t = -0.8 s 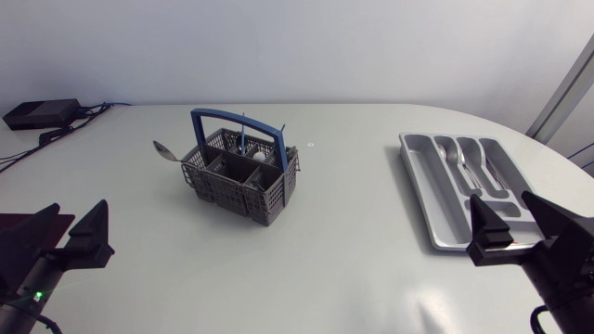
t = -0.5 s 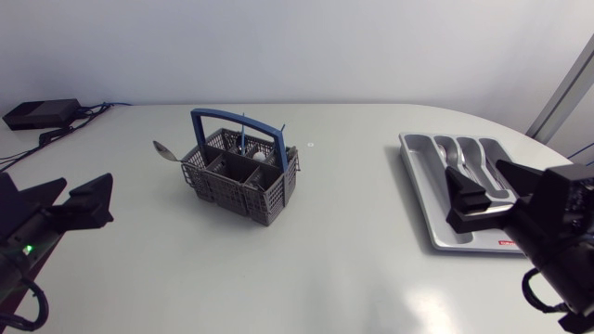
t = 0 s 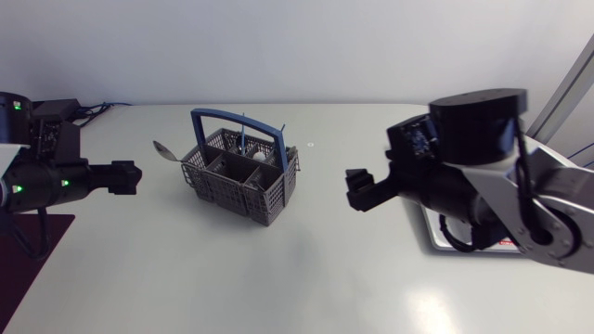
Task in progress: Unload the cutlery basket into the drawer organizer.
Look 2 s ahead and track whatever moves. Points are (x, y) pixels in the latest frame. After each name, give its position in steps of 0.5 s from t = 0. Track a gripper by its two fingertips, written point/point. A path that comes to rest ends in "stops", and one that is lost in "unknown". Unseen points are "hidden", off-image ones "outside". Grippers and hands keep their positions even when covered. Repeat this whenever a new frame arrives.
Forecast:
gray cutlery basket with blue handle: (241, 171) (241, 171) (239, 171) (243, 174) (270, 186)
robot's left gripper: (102, 173)/(146, 173) (125, 169)/(157, 177) (126, 164)/(153, 170) (134, 159)/(159, 166) (145, 164)/(170, 173)
robot's right gripper: (345, 175)/(388, 156) (288, 181)/(315, 157) (273, 167)/(284, 157) (277, 166)/(283, 161) (318, 189)/(323, 184)

